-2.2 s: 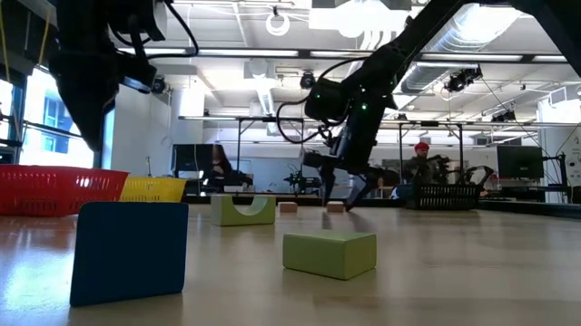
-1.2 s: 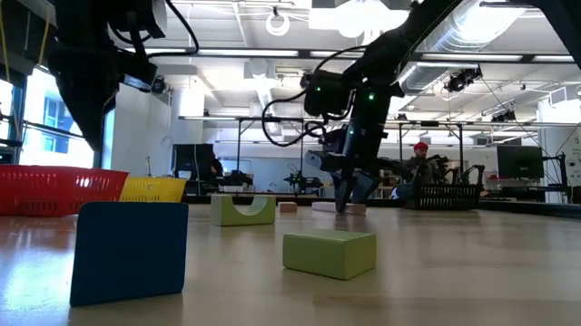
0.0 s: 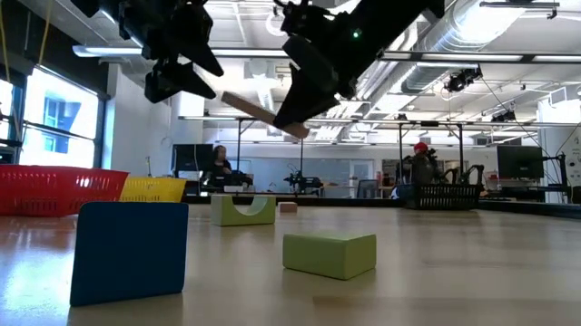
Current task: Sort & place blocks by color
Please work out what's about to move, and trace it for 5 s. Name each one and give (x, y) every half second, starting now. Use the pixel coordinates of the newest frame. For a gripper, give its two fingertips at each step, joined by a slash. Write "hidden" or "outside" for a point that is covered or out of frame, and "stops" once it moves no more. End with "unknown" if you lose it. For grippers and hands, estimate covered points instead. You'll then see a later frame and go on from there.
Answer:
long natural wooden block: (265, 115) (251, 82) (250, 74) (249, 76) (248, 77) (235, 94) (218, 118) (199, 133) (178, 141) (178, 142) (169, 140)
robot's left gripper: (217, 98)/(224, 80) (230, 82)/(236, 62) (231, 75)/(235, 58) (234, 67)/(235, 61) (232, 71)/(233, 65) (226, 83)/(227, 79) (209, 109)/(211, 108) (190, 122)/(193, 122) (170, 127)/(173, 127) (168, 128)/(171, 127) (162, 126)/(165, 126)
robot's right gripper: (277, 125)/(283, 125) (264, 93)/(269, 91) (263, 87)/(269, 84) (263, 87)/(270, 84) (262, 87)/(269, 84) (267, 85)/(283, 80) (267, 82)/(283, 79) (271, 88)/(287, 84) (272, 90)/(288, 86) (267, 91)/(283, 89) (266, 93)/(281, 92)

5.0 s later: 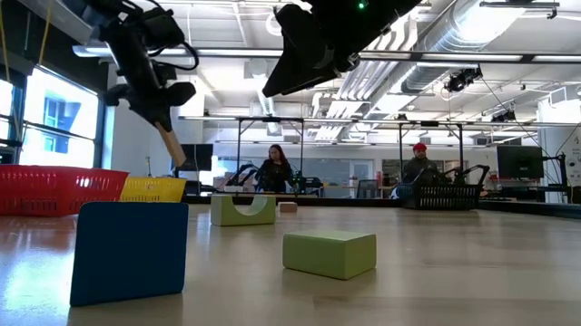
long natural wooden block: (169, 139) (153, 136) (137, 149) (131, 164) hidden hidden hidden hidden hidden hidden hidden
robot's left gripper: (161, 125)/(165, 125) (148, 122)/(151, 123) (128, 128)/(131, 130) (126, 147)/(129, 149) (138, 144)/(145, 148) (149, 146)/(158, 150) (179, 123)/(186, 120) (177, 76)/(180, 64) (164, 37)/(162, 17) (155, 13)/outside (154, 13)/outside
robot's right gripper: (266, 93)/(281, 92) (265, 93)/(281, 93) (264, 94)/(279, 94) (262, 94)/(276, 96) (263, 97)/(276, 99) (264, 99)/(278, 101) (255, 92)/(262, 102) (230, 48)/(232, 64) (250, 116)/(241, 122) (254, 182)/(245, 179) (261, 218)/(251, 212)

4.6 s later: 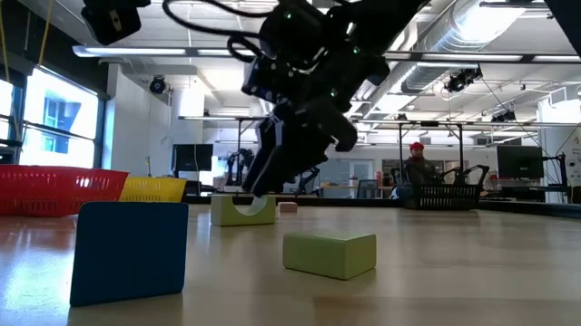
green arch block: (243, 210) (243, 210) (243, 209) (293, 164) (349, 114) (392, 118) (418, 148) (418, 169) hidden hidden hidden
robot's left gripper: (153, 11)/outside (154, 13)/outside (154, 13)/outside (157, 30)/(152, 9) (162, 33)/(158, 13) (161, 33)/(158, 13) (161, 34)/(157, 14) (161, 34)/(157, 14) (161, 33)/(157, 14) (162, 35)/(157, 12) (168, 61)/(158, 32)
robot's right gripper: (256, 192)/(246, 188) (260, 217)/(252, 213) (260, 214)/(258, 214) (300, 162)/(303, 159) (360, 114)/(367, 110) (398, 120)/(405, 116) (418, 150)/(426, 147) (423, 175)/(431, 174) (428, 182)/(444, 176) (404, 156)/(420, 153) (380, 128)/(396, 131)

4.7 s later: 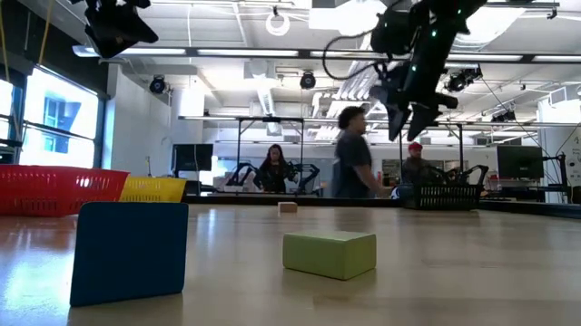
robot's left gripper: (161, 44)/(155, 17) (181, 48)/(161, 16) outside outside (244, 21)/outside (250, 111)/(159, 96) (248, 129)/(151, 125) (265, 105)/(169, 96) (290, 119)/(178, 118) (275, 247)/(155, 276) (271, 267)/(148, 302)
robot's right gripper: (392, 142)/(408, 142) (375, 122)/(391, 126) (371, 116)/(387, 122) (366, 113)/(382, 119) (365, 113)/(382, 119) (365, 113)/(381, 119) (364, 112)/(381, 119) stops

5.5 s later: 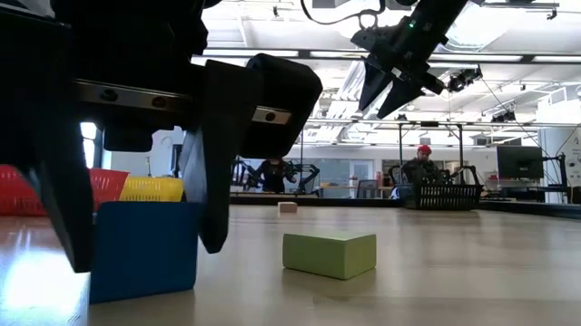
blue block: (144, 251) (161, 237) (177, 224) (171, 132) (137, 104) (116, 104) (98, 108) hidden hidden hidden hidden
robot's left gripper: (256, 270)/(177, 293) (252, 272)/(201, 287) (256, 235)/(221, 247) (234, 153)/(207, 158) (185, 116)/(167, 120) (151, 118)/(141, 122) (126, 120)/(120, 124) (109, 145)/(100, 150) (115, 147)/(109, 154) (183, 108)/(180, 100) (211, 46)/(202, 23)
robot's right gripper: (361, 110)/(377, 117) (359, 105)/(375, 115) (368, 80)/(381, 96) (337, 51)/(340, 77) (316, 49)/(300, 81) (282, 96)/(276, 124) (265, 100)/(262, 129) (237, 73)/(240, 110) (262, 97)/(257, 129) (300, 92)/(264, 120) (330, 130)/(278, 149)

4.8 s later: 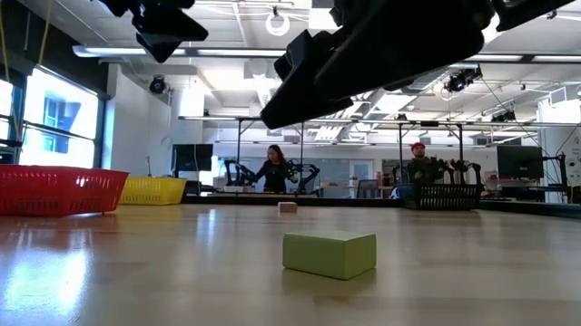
green rectangular block: (330, 254) (332, 255) (342, 256) (337, 238) (345, 180) (367, 156) (399, 153) (430, 149) hidden hidden hidden
robot's left gripper: (212, 45)/(203, 22) (211, 46)/(202, 23) (210, 48)/(201, 25) (208, 52)/(198, 31) (207, 67)/(200, 53) (209, 67)/(202, 54) (209, 67)/(202, 54) (209, 67)/(202, 55) stops
robot's right gripper: (322, 92)/(274, 119) (340, 183)/(282, 194) (361, 270)/(295, 251) (347, 269)/(319, 263) (320, 204)/(314, 199) (368, 133)/(374, 128) (405, 141)/(411, 136) (428, 158)/(435, 154) (429, 164)/(439, 163) (424, 165)/(440, 163) (428, 142)/(440, 142)

